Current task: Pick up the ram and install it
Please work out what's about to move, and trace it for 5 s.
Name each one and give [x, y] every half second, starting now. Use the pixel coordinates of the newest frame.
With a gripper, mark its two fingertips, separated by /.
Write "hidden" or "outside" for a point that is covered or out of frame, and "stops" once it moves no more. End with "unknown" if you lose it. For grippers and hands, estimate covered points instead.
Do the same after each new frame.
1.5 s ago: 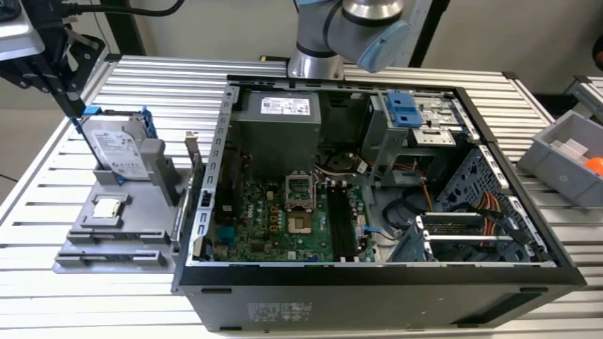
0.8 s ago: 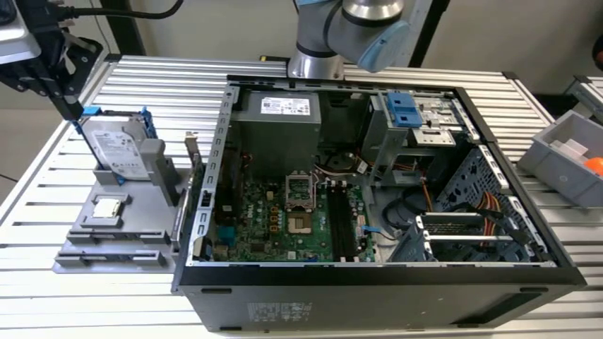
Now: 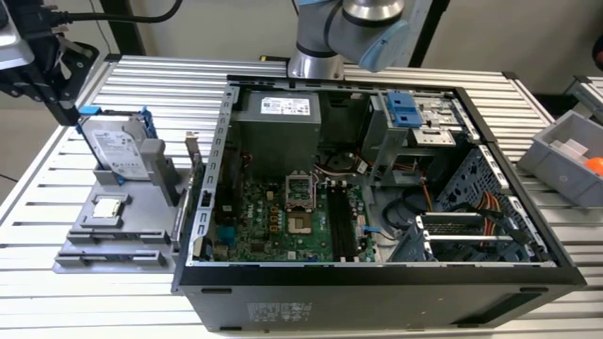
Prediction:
gripper: [71, 120]/[71, 120] [69, 123]/[69, 123] [68, 125]/[68, 125] [65, 129]/[65, 129] [63, 132]/[63, 132] [61, 135]/[61, 135] [59, 138]/[59, 138] [58, 141]/[58, 141] [56, 144]/[56, 144] [53, 148]/[53, 148] [51, 152]/[51, 152]

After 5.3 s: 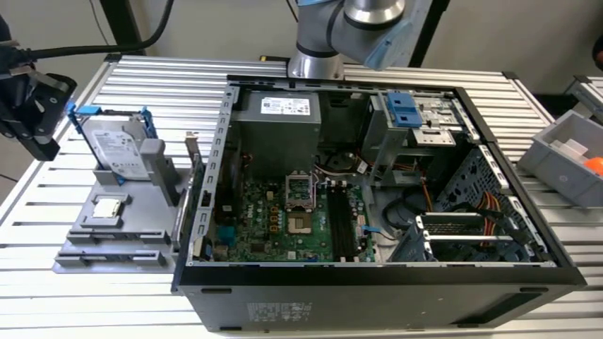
gripper: [49, 154]/[49, 154] [47, 158]/[47, 158] [44, 162]/[44, 162] stops

